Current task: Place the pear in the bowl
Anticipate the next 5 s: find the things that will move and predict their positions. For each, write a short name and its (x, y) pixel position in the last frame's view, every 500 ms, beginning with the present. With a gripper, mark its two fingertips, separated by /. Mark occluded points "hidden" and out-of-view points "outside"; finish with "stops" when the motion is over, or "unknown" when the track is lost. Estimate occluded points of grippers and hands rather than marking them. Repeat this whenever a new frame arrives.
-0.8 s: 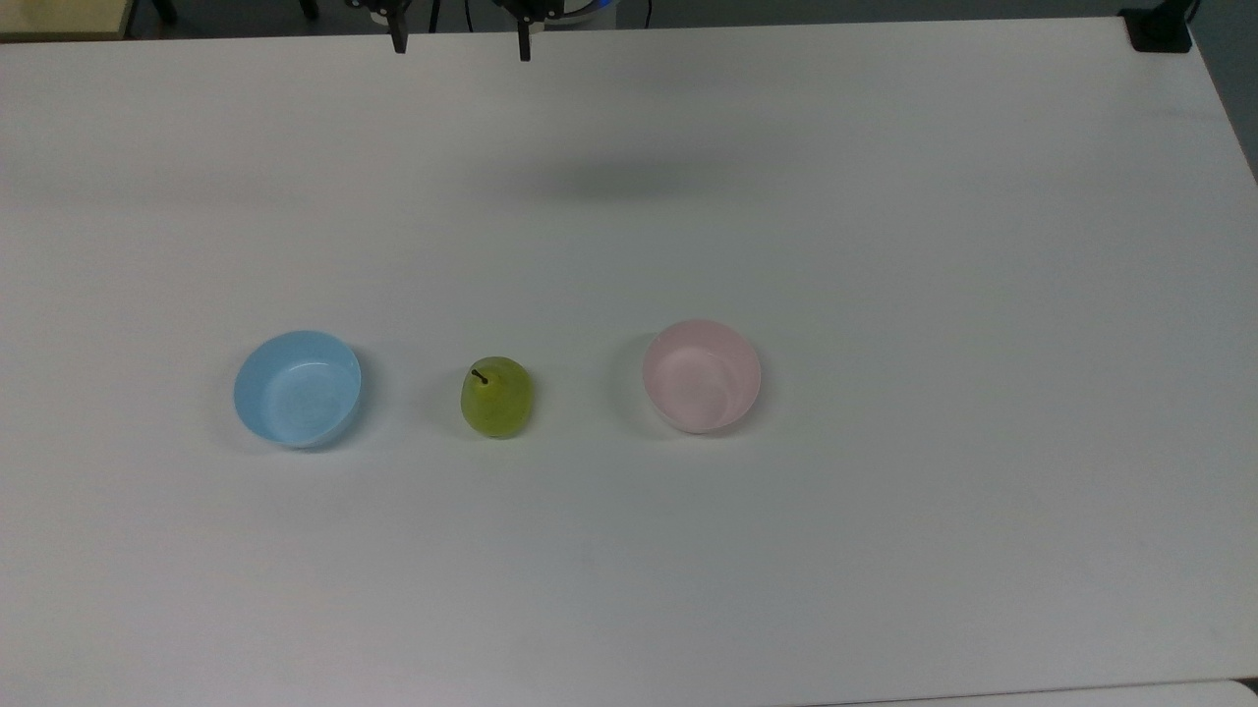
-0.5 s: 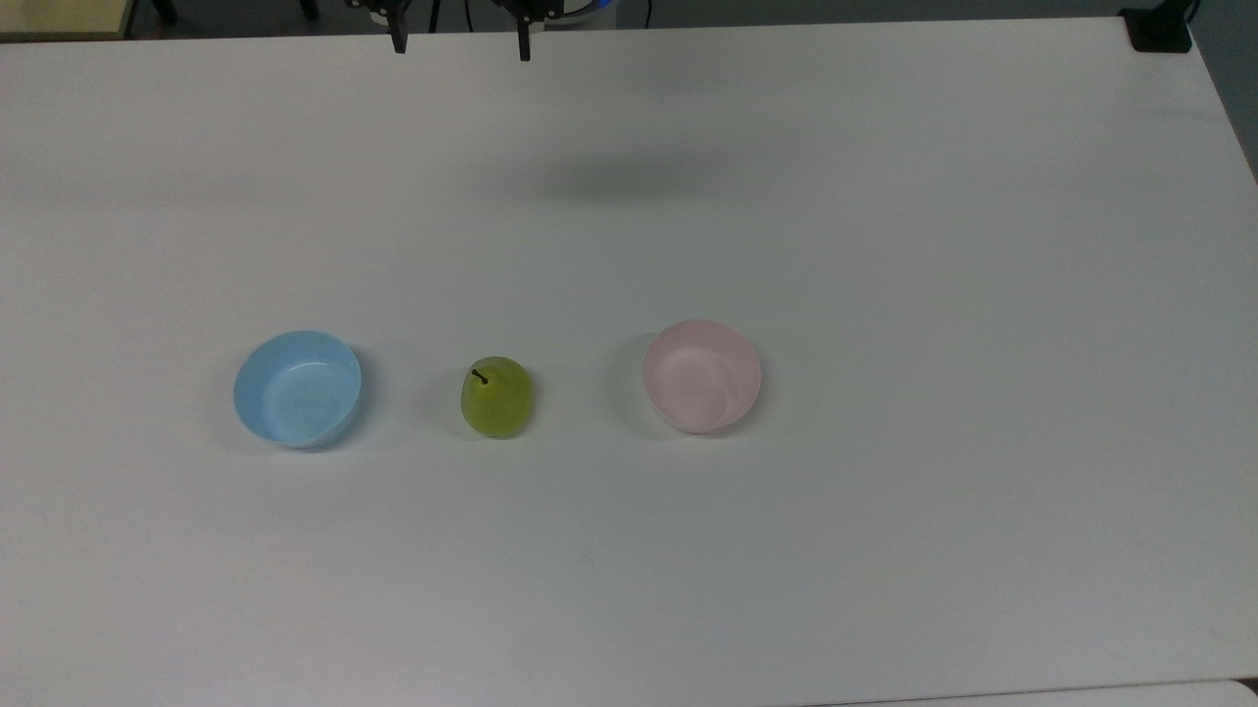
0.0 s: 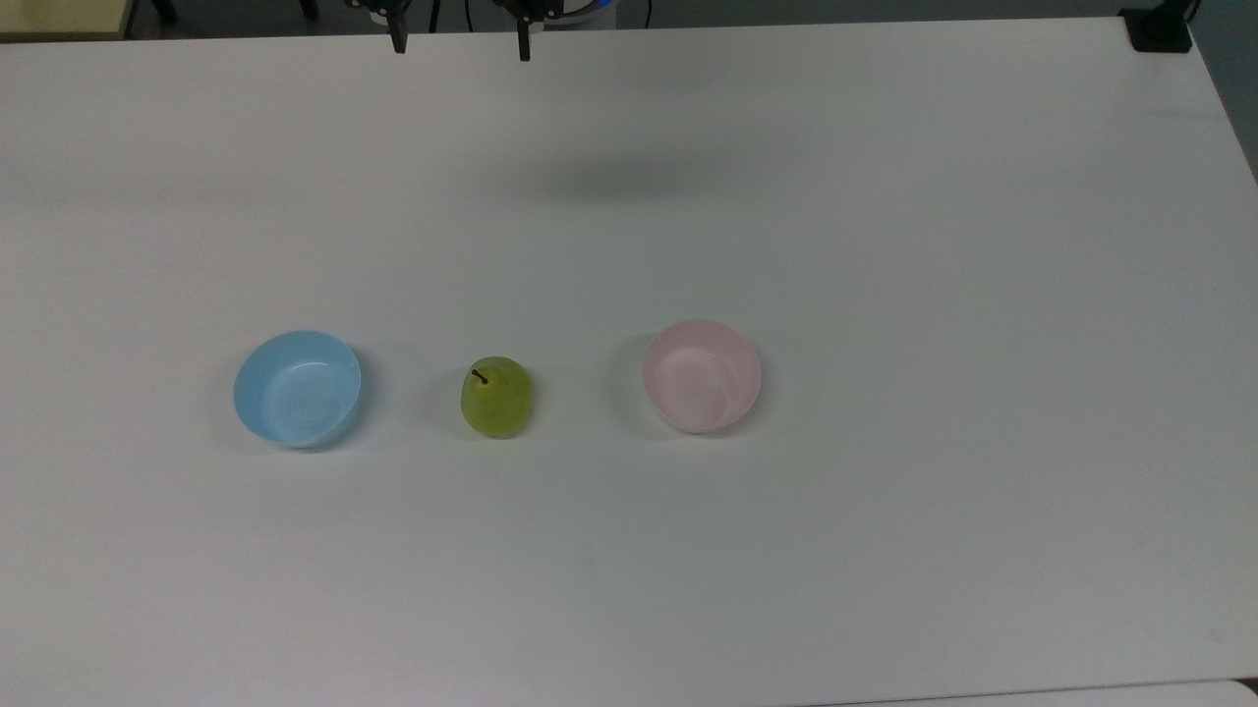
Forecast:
green pear: (497, 397) (497, 397) (497, 397) (497, 397) (497, 397) (499, 398) (504, 399) (506, 398) (497, 378) (566, 353) (653, 343)
black two-finger gripper: (401, 51)/(525, 59) (386, 61)/(512, 65) (392, 159)/(511, 159) (402, 261)/(513, 257) (449, 345)/(551, 335) (467, 391)/(561, 381) (467, 406)/(550, 397) (469, 406)/(541, 398) (459, 385)/(535, 379) (528, 358)/(607, 357) (614, 349)/(692, 347)

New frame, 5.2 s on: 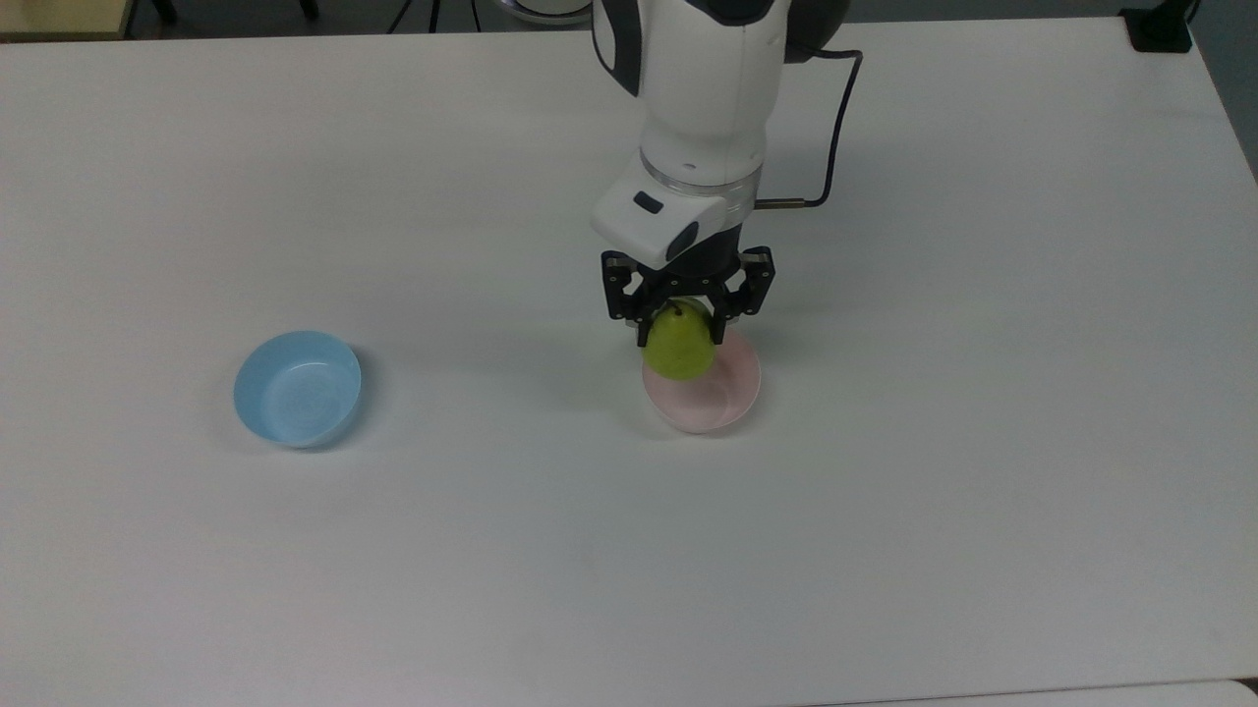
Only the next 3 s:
green pear: (680, 340) (691, 354) (698, 375) (698, 384) stops
black two-finger gripper: (641, 346)/(717, 344) (655, 359)/(727, 355) (663, 381)/(734, 377) (659, 388)/(742, 383) (646, 371)/(742, 365) (573, 273)/(682, 274) (479, 139)/(597, 149)

